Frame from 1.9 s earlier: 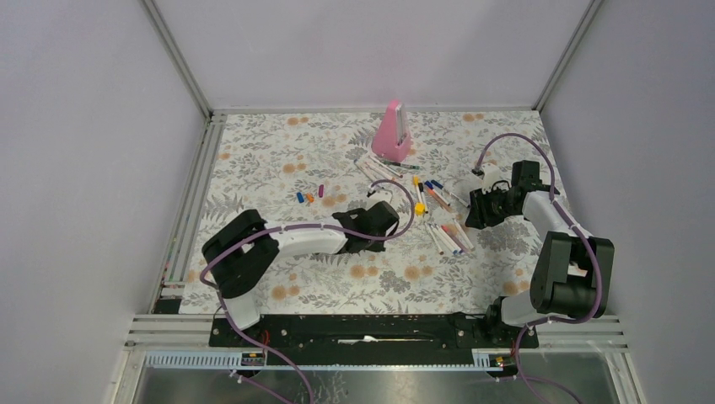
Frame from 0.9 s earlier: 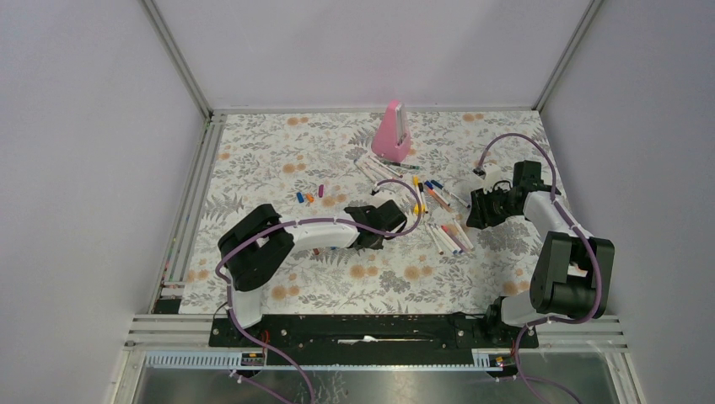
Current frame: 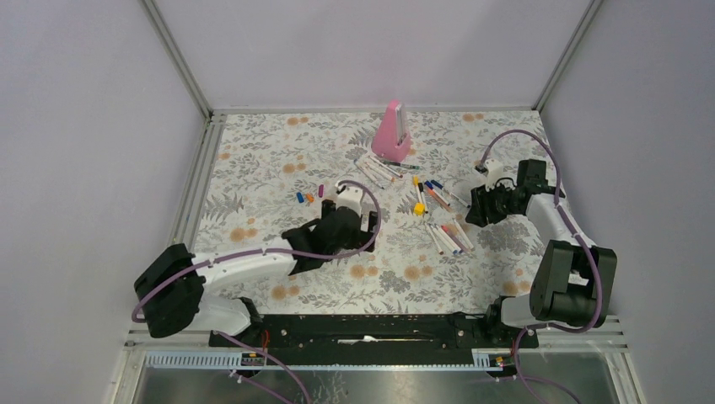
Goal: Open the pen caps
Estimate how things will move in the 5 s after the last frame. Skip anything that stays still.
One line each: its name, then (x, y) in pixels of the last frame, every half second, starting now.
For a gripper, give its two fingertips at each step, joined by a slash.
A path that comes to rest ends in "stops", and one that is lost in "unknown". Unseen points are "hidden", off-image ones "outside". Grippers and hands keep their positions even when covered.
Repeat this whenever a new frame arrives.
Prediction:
blue pen cap: (437, 184) (437, 184) (437, 184) (437, 182) (439, 178) (440, 175) (437, 177) (420, 195) stops
white pen with blue tip: (452, 195) (452, 195) (452, 195) (453, 194) (453, 192) (453, 190) (448, 195) (429, 215) stops
robot's left gripper: (344, 223)/(374, 231) (328, 216)/(357, 222) (317, 215)/(346, 222) (317, 215)/(347, 223) (317, 215)/(347, 223) (317, 214)/(347, 222) (333, 207)/(360, 212) (369, 199)/(389, 198) (399, 194)/(414, 193) (413, 190)/(423, 189) (420, 195)/(426, 194)
robot's right gripper: (466, 219)/(476, 213) (458, 205)/(467, 193) (452, 198)/(459, 186) (451, 195)/(455, 188) (457, 188)/(457, 188) (460, 195)/(460, 195) (444, 201)/(444, 201) (427, 214)/(427, 214) stops

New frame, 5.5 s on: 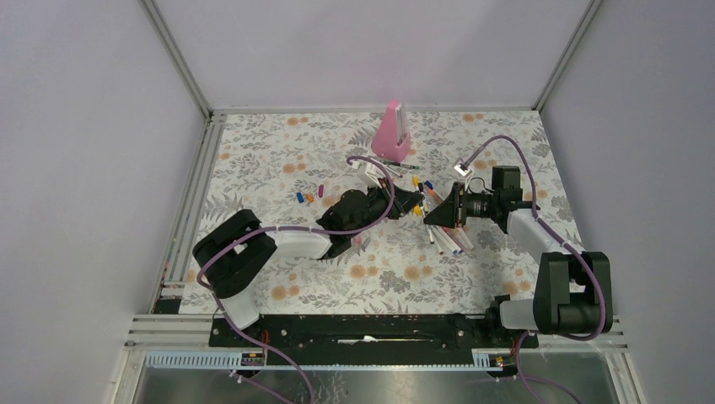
blue pen cap: (421, 196) (423, 195) (390, 154) (362, 140) (355, 189) hidden hidden hidden hidden (380, 242) (380, 242)
white pen with blue tip: (427, 220) (430, 218) (430, 220) (434, 219) (449, 214) (452, 216) (454, 217) (455, 217) (456, 218) (464, 221) (473, 226)
robot's left gripper: (421, 196)/(423, 196) (424, 195)/(426, 195) (409, 176)/(411, 176) (361, 125)/(362, 124) (355, 182)/(357, 182) (370, 235)/(372, 235) (383, 241)/(385, 242) (382, 240)/(386, 241) (374, 238)/(385, 242) (364, 228)/(386, 235) (328, 231)/(361, 236)
robot's right gripper: (423, 220)/(424, 218) (423, 218)/(423, 217) (421, 216)/(421, 216) (423, 222)/(423, 222) (445, 213)/(445, 213) (450, 215)/(450, 215) (451, 217)/(451, 217) (451, 217)/(451, 217) (452, 217)/(452, 217) (461, 222)/(461, 222) (471, 226)/(473, 226)

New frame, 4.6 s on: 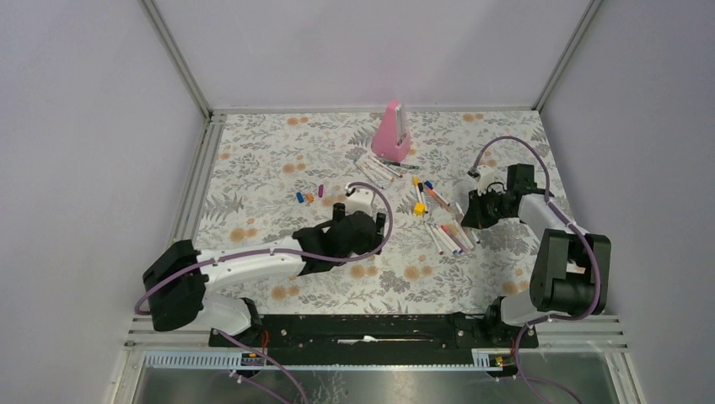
robot's left gripper: (355, 228)/(381, 234) (324, 232)/(357, 237) (322, 232)/(354, 236) stops
robot's right gripper: (464, 223)/(464, 222) (472, 228)/(474, 227) (470, 229)/(476, 227) (471, 229)/(481, 226) (466, 215)/(476, 209) (452, 198)/(462, 187) (439, 197)/(448, 188) stops

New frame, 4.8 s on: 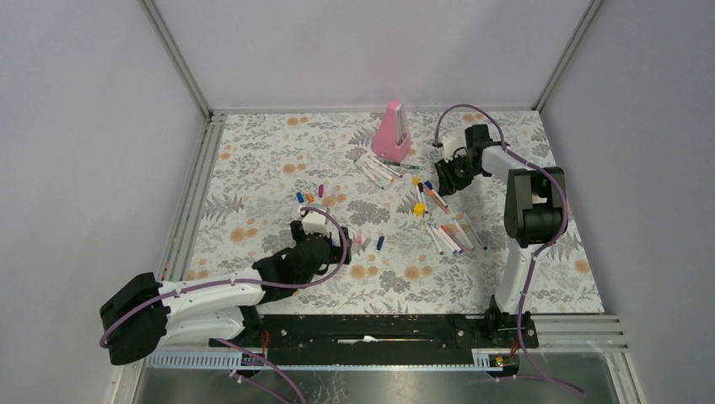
white pen with blue tip: (441, 198) (441, 198) (442, 197) (443, 196) (444, 195) (445, 194) (448, 192) (452, 190) (435, 211) (429, 213) (427, 214)
robot's left gripper: (319, 235)/(350, 239) (319, 235)/(350, 239) (319, 235)/(350, 239) (319, 234)/(350, 239) (319, 234)/(350, 239) (318, 234)/(349, 239) (318, 234)/(349, 238) (317, 229)/(347, 232) (351, 214)/(375, 220) (388, 195)/(408, 191) (407, 193)/(423, 186)
robot's right gripper: (440, 194)/(446, 190) (438, 194)/(445, 190) (437, 195)/(443, 191) (436, 196)/(442, 191) (440, 193)/(445, 190) (442, 191)/(446, 187) (444, 188)/(444, 188) (449, 187)/(449, 187) (435, 205)/(435, 205) (426, 210)/(426, 210) (423, 212)/(423, 212)

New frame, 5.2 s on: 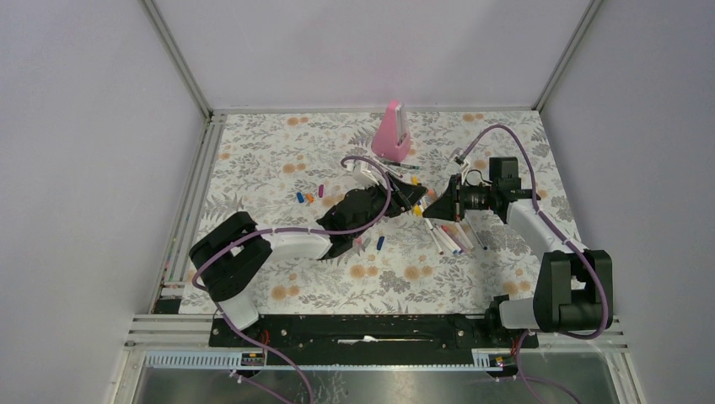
blue pen cap: (420, 195) (421, 196) (396, 167) (370, 137) (352, 121) (360, 180) (366, 231) (364, 238) (363, 245) hidden hidden
white pen with blue tip: (427, 214) (427, 215) (426, 216) (425, 217) (427, 218) (456, 216) (480, 216) (484, 219) stops
robot's left gripper: (413, 194)/(426, 188) (420, 195)/(421, 195) (424, 194)/(426, 193) (416, 185)/(418, 184) (350, 108)/(351, 106) (354, 178)/(356, 178) (364, 228)/(367, 228) (361, 234)/(363, 234) (363, 237)/(365, 237) (374, 248)/(377, 248) (406, 251)/(409, 252)
robot's right gripper: (423, 213)/(423, 213) (422, 216)/(422, 216) (420, 217)/(423, 212) (417, 212)/(417, 212) (419, 219)/(419, 219) (451, 210)/(451, 210) (479, 215)/(479, 214) (483, 223)/(486, 222) (482, 222)/(489, 221) (481, 220)/(489, 219) (480, 211)/(489, 209)

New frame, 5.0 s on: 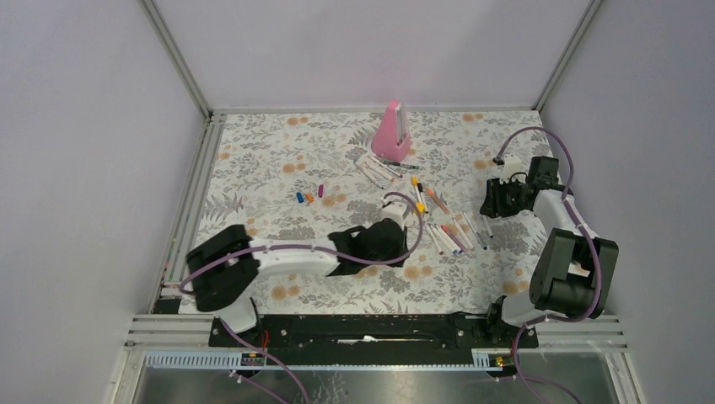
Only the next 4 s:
robot's left gripper: (404, 252)/(407, 253) (397, 247)/(401, 248) (390, 242)/(401, 245) (369, 220)/(399, 230) (314, 217)/(345, 223) stops
robot's right gripper: (481, 211)/(490, 209) (479, 208)/(488, 206) (477, 207)/(486, 205) (466, 213)/(478, 205) (444, 216)/(455, 198) (438, 202)/(446, 190) (436, 205)/(442, 199) (441, 198)/(442, 197) (442, 196)/(443, 195)

